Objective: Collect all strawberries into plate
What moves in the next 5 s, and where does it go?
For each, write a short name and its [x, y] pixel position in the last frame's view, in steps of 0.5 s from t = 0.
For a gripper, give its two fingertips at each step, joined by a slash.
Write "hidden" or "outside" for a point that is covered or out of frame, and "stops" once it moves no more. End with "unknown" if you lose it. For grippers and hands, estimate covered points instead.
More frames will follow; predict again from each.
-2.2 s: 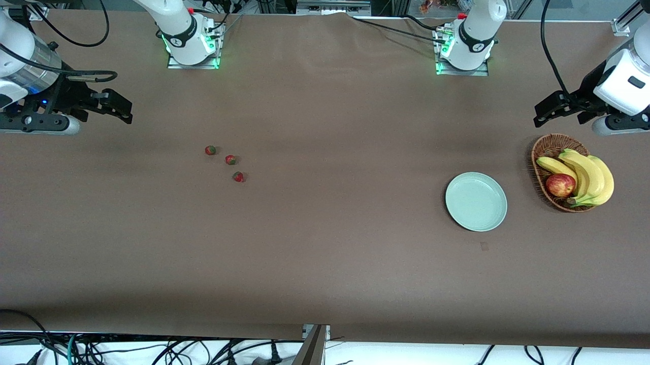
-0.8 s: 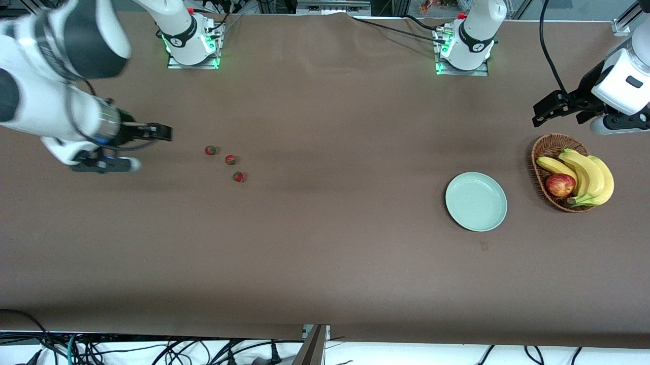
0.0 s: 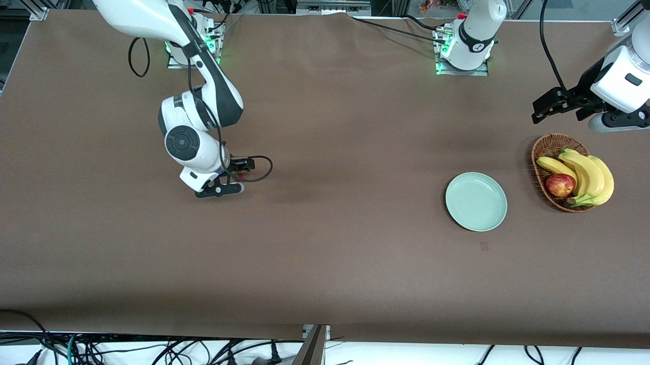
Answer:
red strawberry: [239, 176] hidden hidden hidden hidden [389, 170] [415, 173] [427, 177] hidden hidden hidden
robot's left gripper: [535, 119]/[575, 117] [535, 119]/[575, 116] [535, 119]/[575, 116] [533, 118]/[574, 115] [533, 118]/[573, 115] [533, 118]/[574, 115] [527, 117]/[567, 115] [457, 148]/[490, 153] [422, 163]/[445, 181] [420, 169]/[436, 189] [421, 173]/[430, 185]
robot's right gripper: [219, 173]/[246, 169] [226, 182]/[251, 178] [232, 179]/[244, 177] [251, 176]/[260, 176] [341, 177]/[349, 178] [385, 167]/[394, 169] [349, 176]/[374, 182] [264, 184]/[292, 187] [224, 162]/[249, 164] [221, 159]/[242, 160] [226, 161]/[235, 162]

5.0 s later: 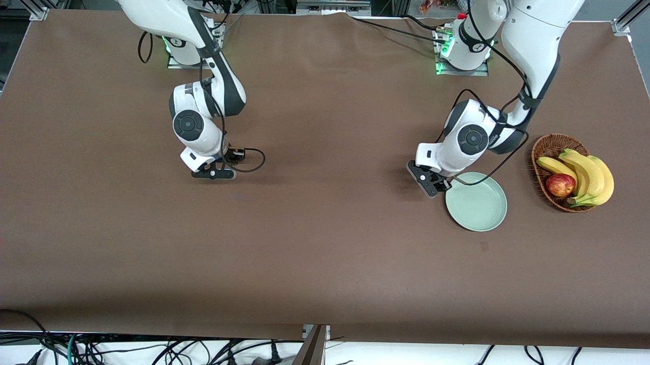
robot's left gripper: [421, 173]/[430, 186] [429, 177]/[434, 185] [484, 184]/[490, 193] [490, 191]/[496, 206] [456, 180]/[468, 207] [399, 159]/[419, 178] [379, 155]/[402, 167] [373, 155]/[395, 165] [382, 160]/[390, 164] [425, 172]/[433, 177] [474, 185]/[480, 193]
robot's right gripper: [226, 161]/[235, 161] [276, 170]/[285, 171] [358, 180]/[366, 183] [384, 173]/[398, 181] [321, 165]/[344, 172] [224, 148]/[249, 151] [197, 147]/[220, 148] [192, 156]/[213, 158] [197, 153]/[216, 155] [206, 151]/[216, 152] [241, 158]/[251, 159]

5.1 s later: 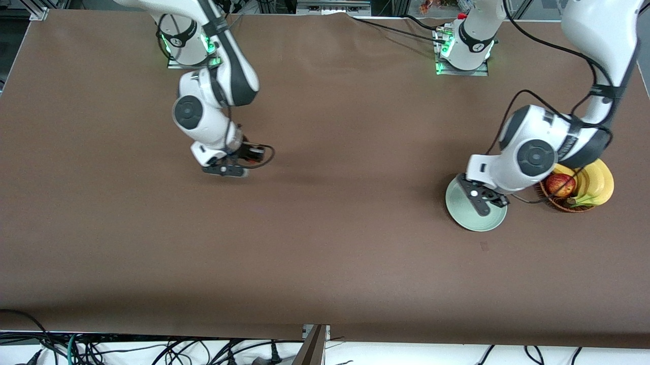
robot's left gripper: [480, 187]/[486, 195] [503, 197]/[507, 206] [490, 195]/[494, 209] [470, 183]/[480, 210] [430, 172]/[447, 196] [373, 161]/[395, 177] [359, 166]/[380, 180] [366, 177]/[374, 183] [384, 182]/[392, 187] [426, 190]/[433, 198] [480, 201]/[486, 214]
robot's right gripper: [251, 159]/[261, 161] [346, 169]/[356, 172] [374, 168]/[387, 174] [330, 168]/[355, 180] [265, 159]/[295, 170] [165, 130]/[199, 136] [115, 117]/[151, 119] [105, 119]/[143, 121] [91, 122]/[130, 125] [78, 128]/[120, 132] [78, 129]/[121, 133]

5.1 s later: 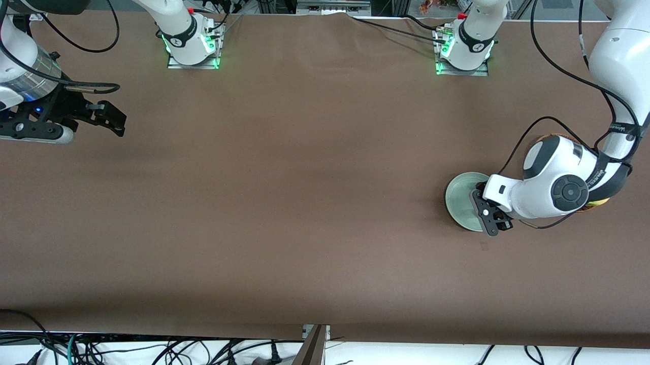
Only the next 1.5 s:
robot's left gripper: [477, 199]/[485, 217] [479, 188]/[493, 215] [506, 171]/[530, 197] [520, 142]/[557, 160]

